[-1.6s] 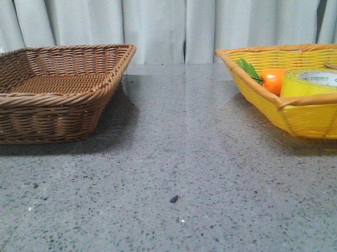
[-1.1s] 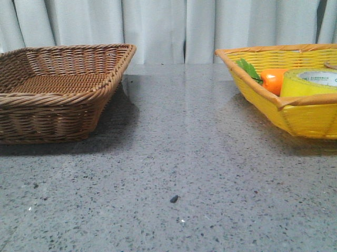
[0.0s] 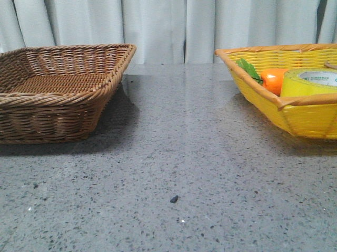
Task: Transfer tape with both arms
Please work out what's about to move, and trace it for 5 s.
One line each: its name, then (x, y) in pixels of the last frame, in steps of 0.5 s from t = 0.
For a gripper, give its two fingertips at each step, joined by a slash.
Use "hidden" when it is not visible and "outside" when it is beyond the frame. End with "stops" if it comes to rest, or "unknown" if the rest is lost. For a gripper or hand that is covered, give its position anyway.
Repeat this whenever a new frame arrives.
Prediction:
yellow tape roll: (323, 95) (323, 95) (323, 95) (323, 95) (323, 95) (323, 95) (324, 95) (326, 89) (316, 62) (216, 50) (186, 80)
robot's right gripper: outside outside outside outside outside outside (299, 102)/(328, 97) (297, 108)/(306, 106) (296, 66)/(303, 65) (194, 39)/(200, 38) (169, 93)/(175, 91)

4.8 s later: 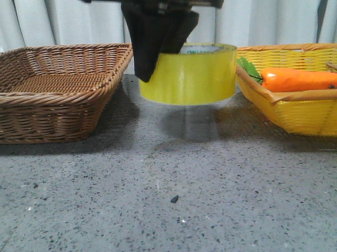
yellow tape roll: (187, 74) (185, 90) (182, 106) (181, 112) (181, 112) (181, 112) (182, 96) (185, 68) (187, 40) (114, 14) (80, 52)
robot's left gripper: outside outside outside outside outside (194, 83)/(228, 93) (205, 126)/(235, 140) (213, 125)/(228, 132) (229, 49)/(244, 52) (130, 6)/(142, 8) (86, 74)/(97, 77)
robot's right gripper: (167, 83)/(174, 82) (170, 94)/(180, 92) (169, 79)/(184, 75) outside outside outside stops

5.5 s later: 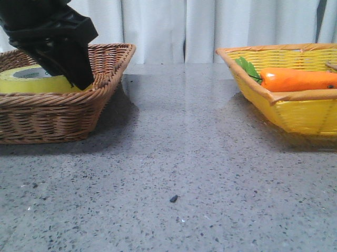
robot's left gripper: (85, 90)/(101, 96) outside outside outside stops

